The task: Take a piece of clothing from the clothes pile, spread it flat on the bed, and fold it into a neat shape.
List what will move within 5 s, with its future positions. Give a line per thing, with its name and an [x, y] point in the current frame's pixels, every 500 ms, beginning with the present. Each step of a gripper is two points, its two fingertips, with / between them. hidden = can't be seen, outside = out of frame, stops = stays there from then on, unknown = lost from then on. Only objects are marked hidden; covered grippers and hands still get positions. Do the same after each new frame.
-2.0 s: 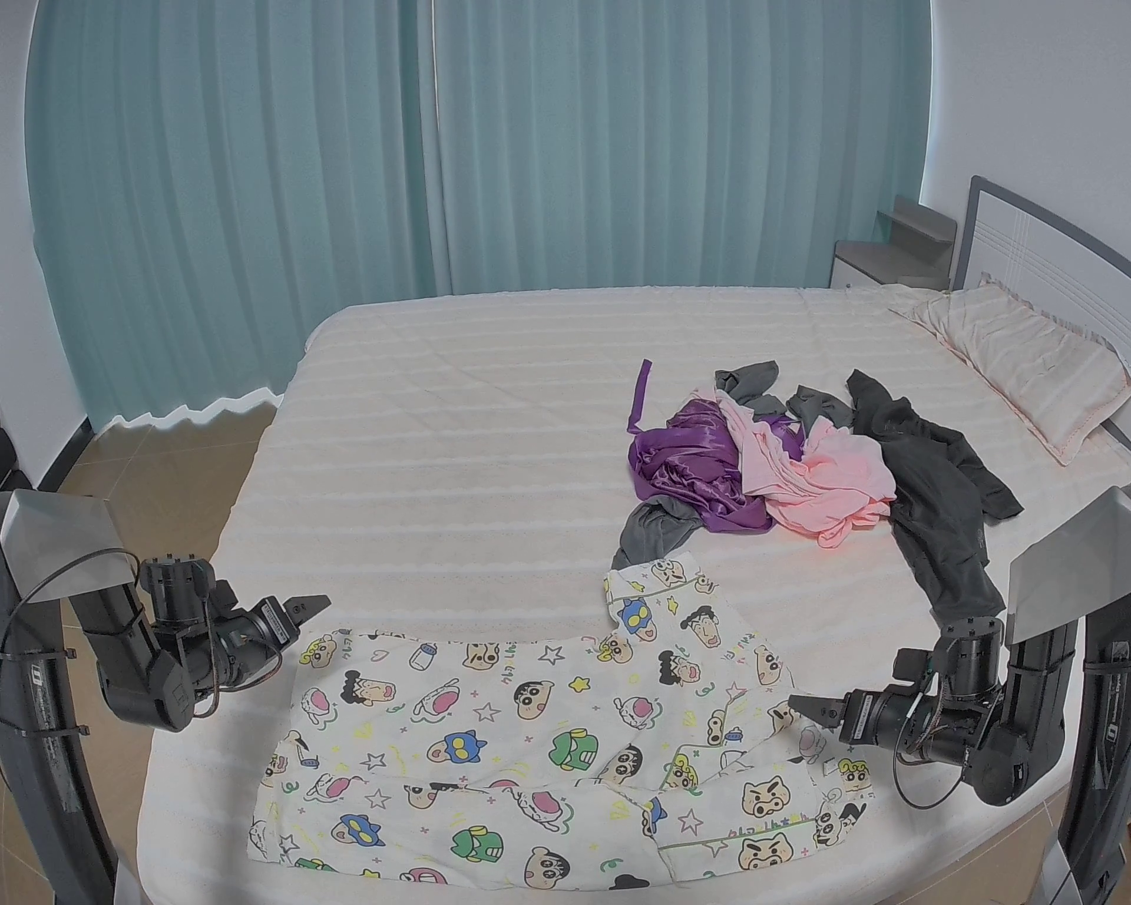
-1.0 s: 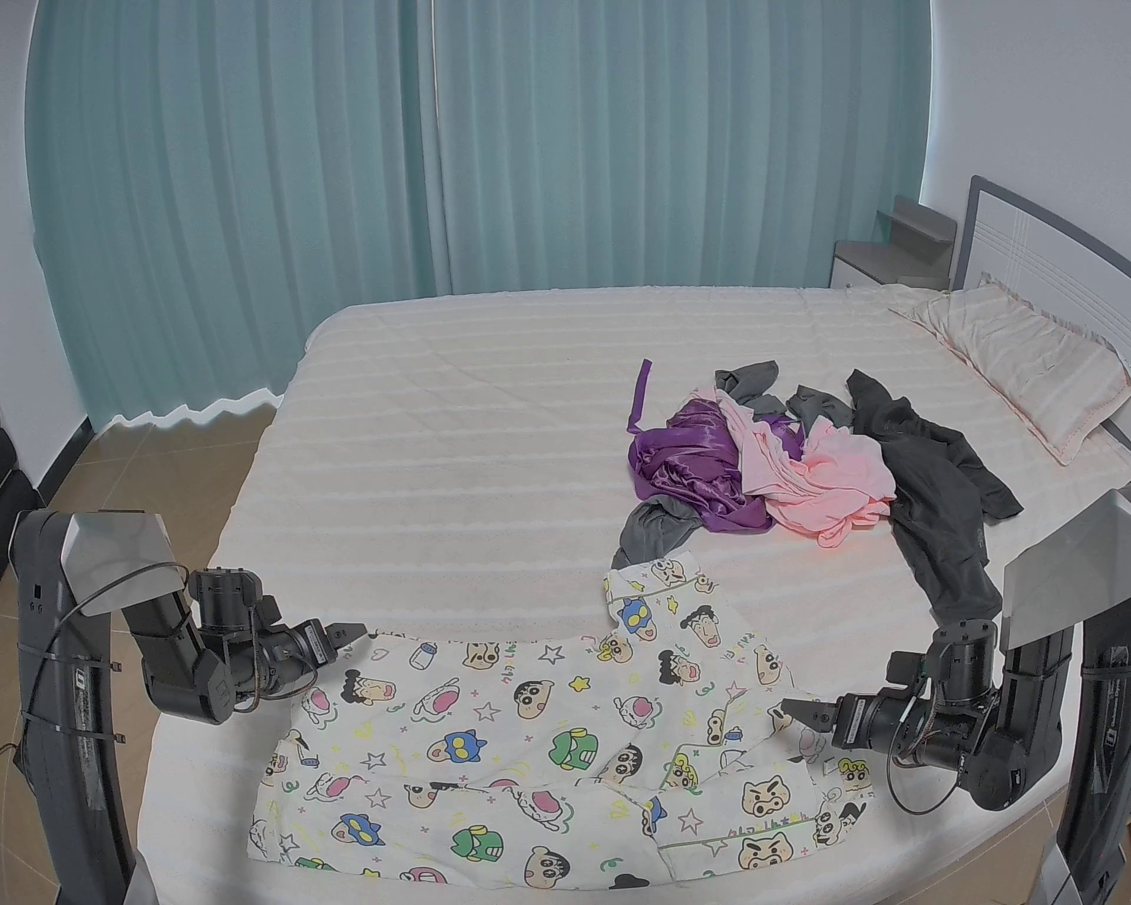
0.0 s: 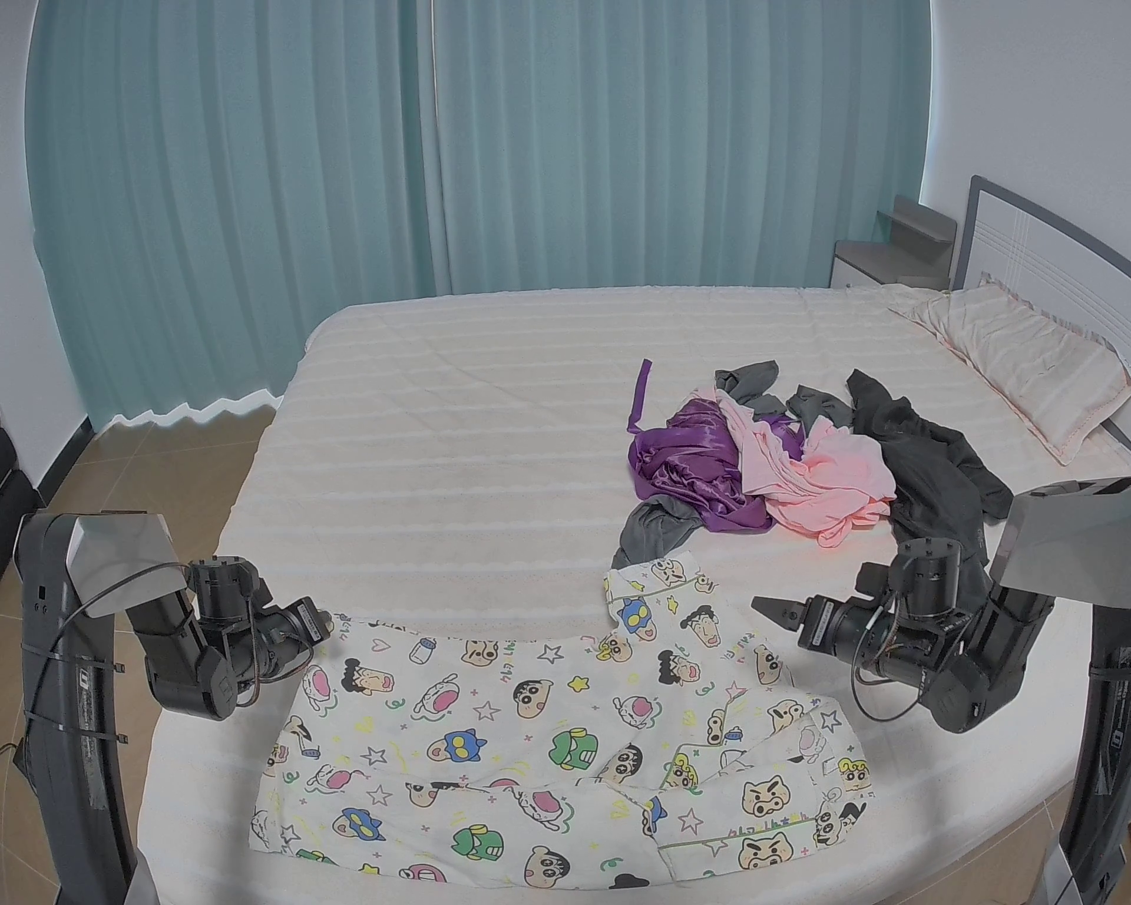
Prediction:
robot's left gripper: [323, 617]/[326, 615] [311, 608]/[313, 607] [312, 613]/[315, 611] [313, 615]/[315, 613] [313, 614]/[315, 612] [310, 612]/[313, 611] [302, 596]/[304, 593] [295, 576]/[297, 574] [297, 590]/[300, 588] stops
robot's right gripper: [757, 602]/[812, 618] [717, 588]/[773, 605] [685, 586]/[744, 603] [664, 574]/[723, 592] [676, 582]/[691, 589] [699, 578]/[702, 579] [713, 561]/[716, 563] [720, 549]/[722, 551] [687, 549]/[729, 577] [668, 548]/[714, 576] [696, 562]/[698, 564]

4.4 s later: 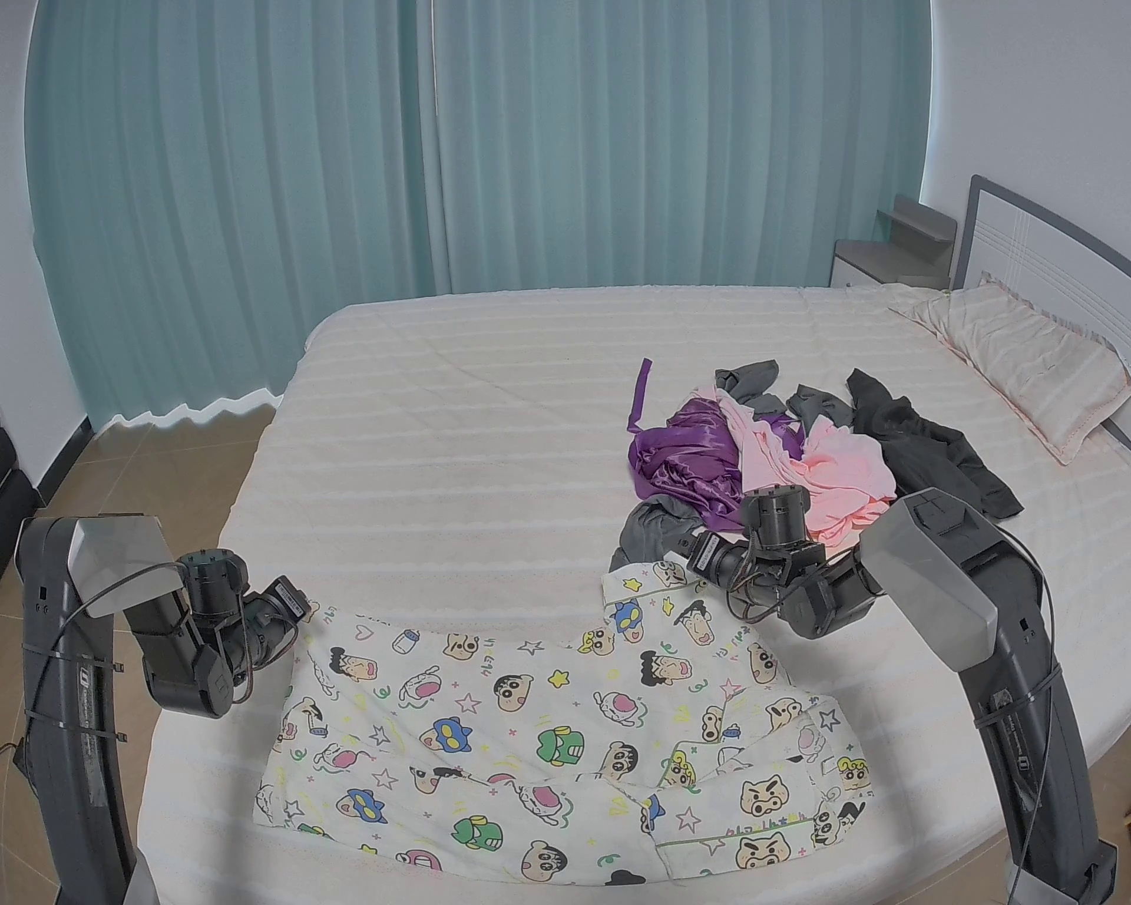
robot's left gripper: [299, 597]/[301, 595] [298, 598]/[301, 596] [296, 586]/[298, 584] [293, 574]/[295, 571] [295, 571]/[297, 569] [295, 601]/[330, 576] [307, 610]/[358, 596] [328, 614]/[352, 609] [338, 606]/[340, 605] [334, 591]/[337, 590] [327, 608]/[330, 607]
robot's right gripper: [668, 542]/[720, 575] [689, 564]/[692, 566] [711, 549]/[714, 551] [719, 519]/[721, 521] [725, 518]/[727, 520] [727, 532]/[730, 533] [731, 541]/[733, 543] [732, 539]/[735, 541] [738, 535]/[741, 537] stops

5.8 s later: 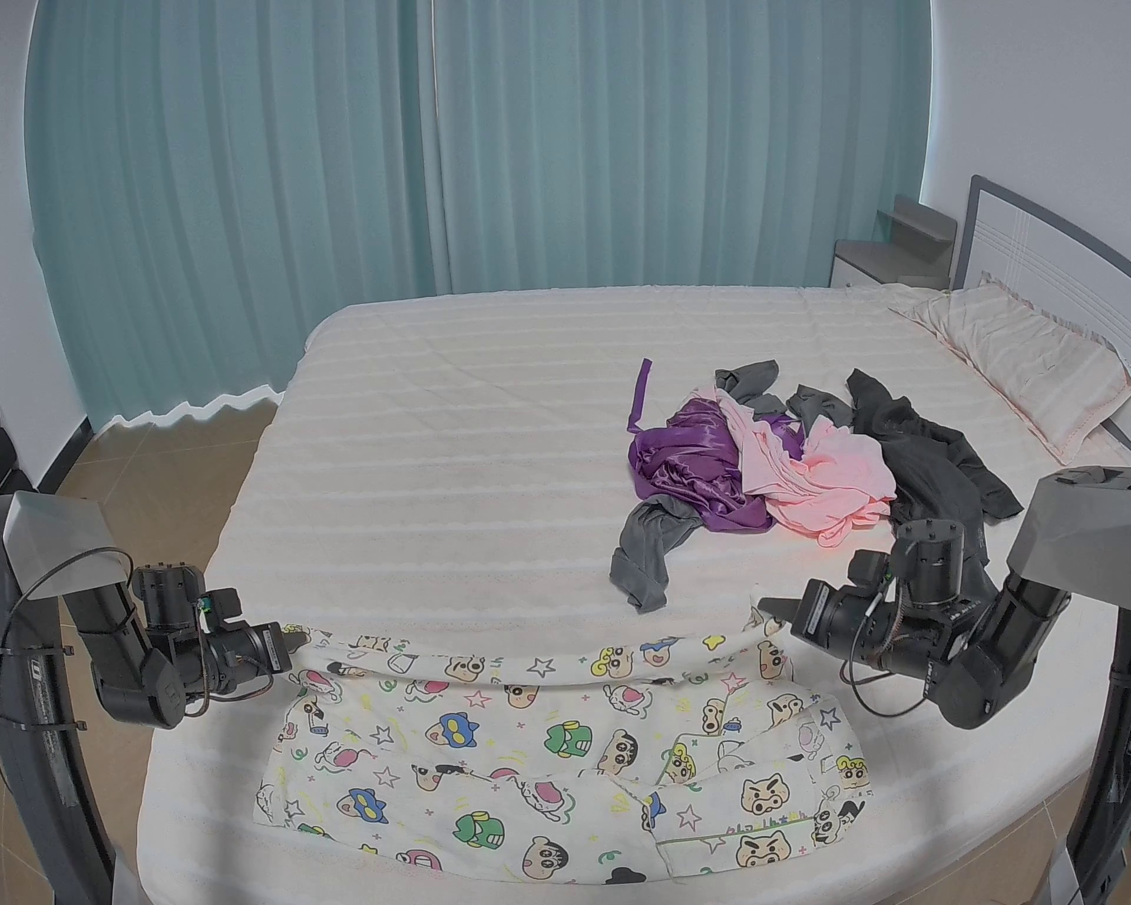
white cartoon-print pajama shirt: [558, 755] [557, 774] stops
robot's left gripper: [300, 635]/[303, 634] [299, 674]/[302, 674] [303, 724]/[306, 724] [273, 733]/[325, 735] [242, 719]/[258, 668] [267, 700]/[283, 634] [275, 705]/[293, 640] stops
robot's right gripper: [762, 601]/[764, 602] [791, 697]/[793, 697] [802, 767]/[804, 766] [785, 778]/[828, 765] [800, 735]/[853, 733] [765, 762]/[821, 778] [791, 768]/[804, 772] [797, 758]/[800, 759] [789, 732]/[792, 732] [776, 674]/[779, 673] [758, 674]/[795, 670]

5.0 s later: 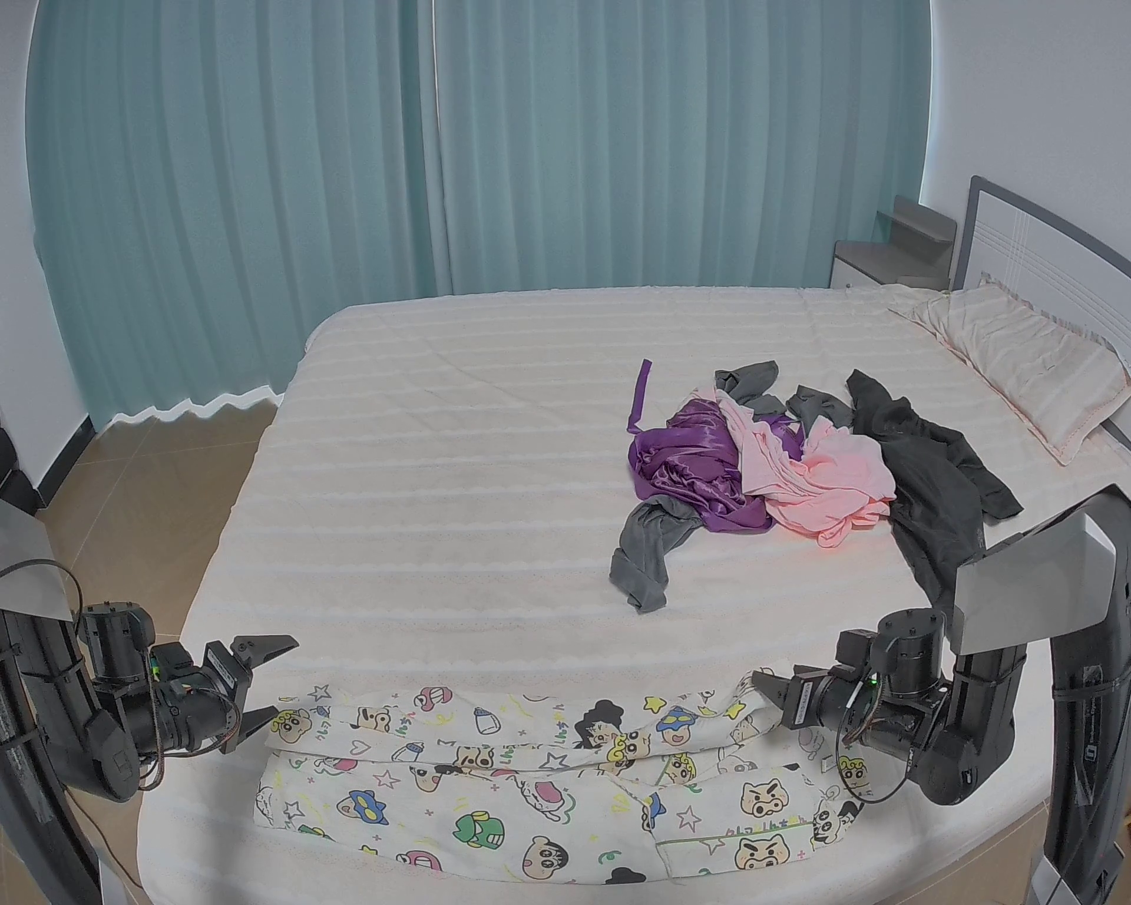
robot's right gripper: [758, 674]/[795, 670] [749, 672]/[802, 669] [752, 672]/[777, 670] [760, 655]/[762, 654] [779, 716]/[782, 715] [773, 748]/[805, 740] [756, 680]/[817, 669] [677, 716]/[735, 699] [695, 720]/[703, 718] [684, 698]/[686, 697] [654, 674]/[658, 673]

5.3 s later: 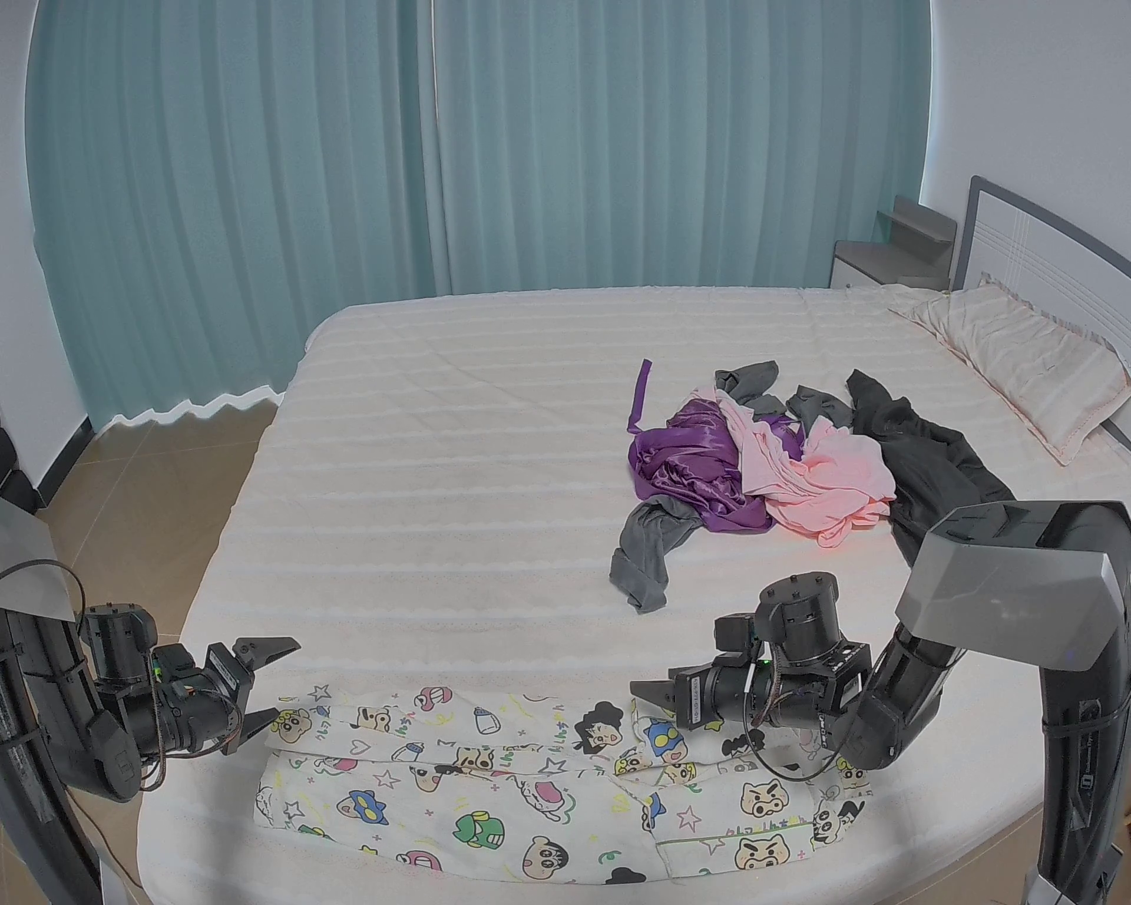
robot's left gripper: [276, 709]/[295, 645] [276, 709]/[295, 645] [277, 710]/[296, 646] [277, 710]/[296, 646] [277, 710]/[296, 646] [277, 710]/[296, 646] [277, 710]/[296, 647] [277, 710]/[296, 647] [277, 711]/[296, 647] [276, 704]/[297, 642] [261, 702]/[309, 667]
robot's right gripper: [636, 683]/[672, 672] [674, 685]/[742, 678] [710, 706]/[777, 701] [721, 718]/[778, 714] [765, 730]/[768, 730] [751, 745]/[806, 741] [764, 751]/[825, 750] [758, 727]/[790, 729] [787, 742]/[789, 742] [775, 753]/[823, 761] [774, 755]/[833, 767]

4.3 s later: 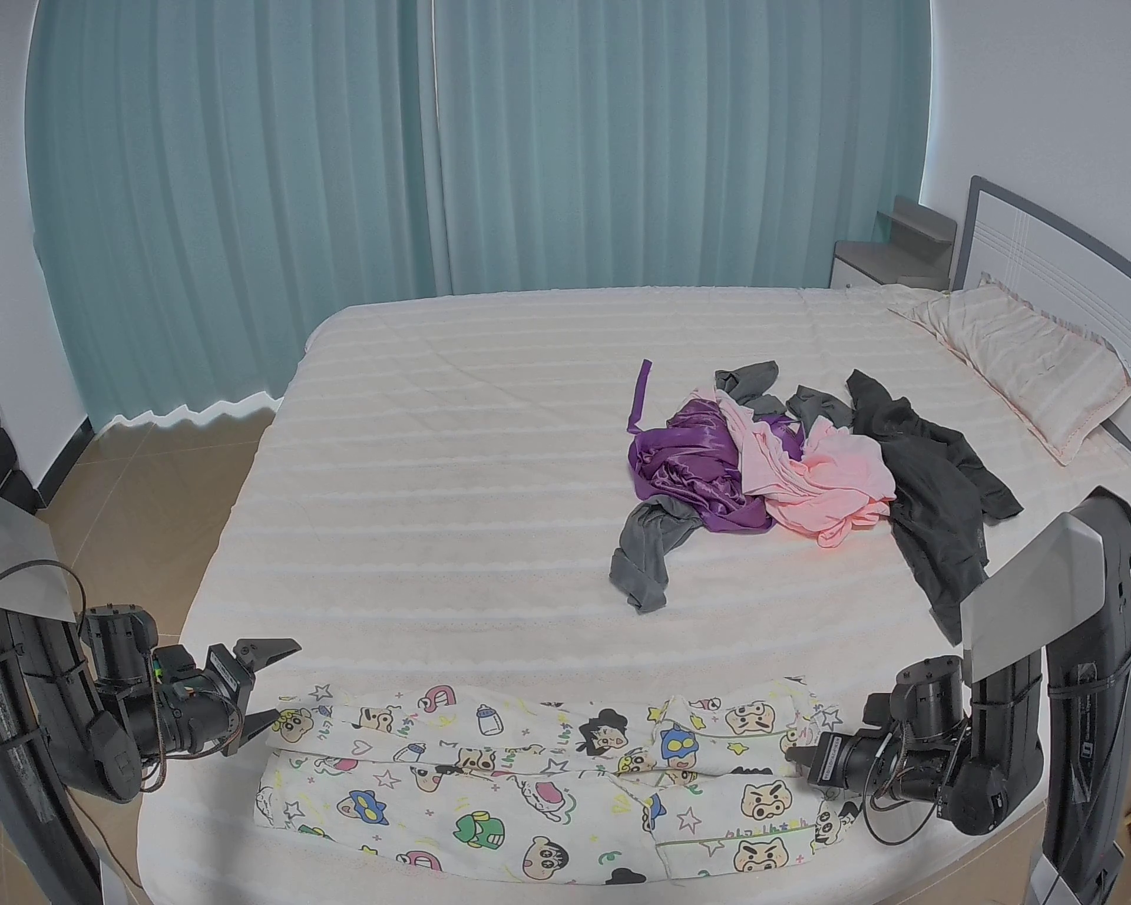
white cartoon-print pajama shirt: [558, 779] [558, 779] [558, 779] [558, 779] [558, 779] [558, 779] [557, 778] [554, 772] [547, 758] [544, 753] [549, 763]
robot's left gripper: [277, 710]/[296, 647] [252, 683]/[294, 643] [265, 714]/[322, 691] [271, 702]/[328, 680] [296, 712]/[330, 700] [305, 700]/[307, 699] [300, 685]/[303, 684] [297, 654]/[300, 652] [293, 601]/[295, 599] [294, 582]/[296, 580] [287, 617]/[289, 615]
robot's right gripper: [792, 751]/[799, 752] [772, 756]/[831, 767] [770, 758]/[830, 770] [764, 763]/[825, 774] [761, 763]/[822, 774] [745, 743]/[805, 759] [742, 723]/[793, 740] [765, 715]/[767, 717] [771, 691]/[773, 693] [772, 688]/[775, 690] [778, 701]/[780, 703]

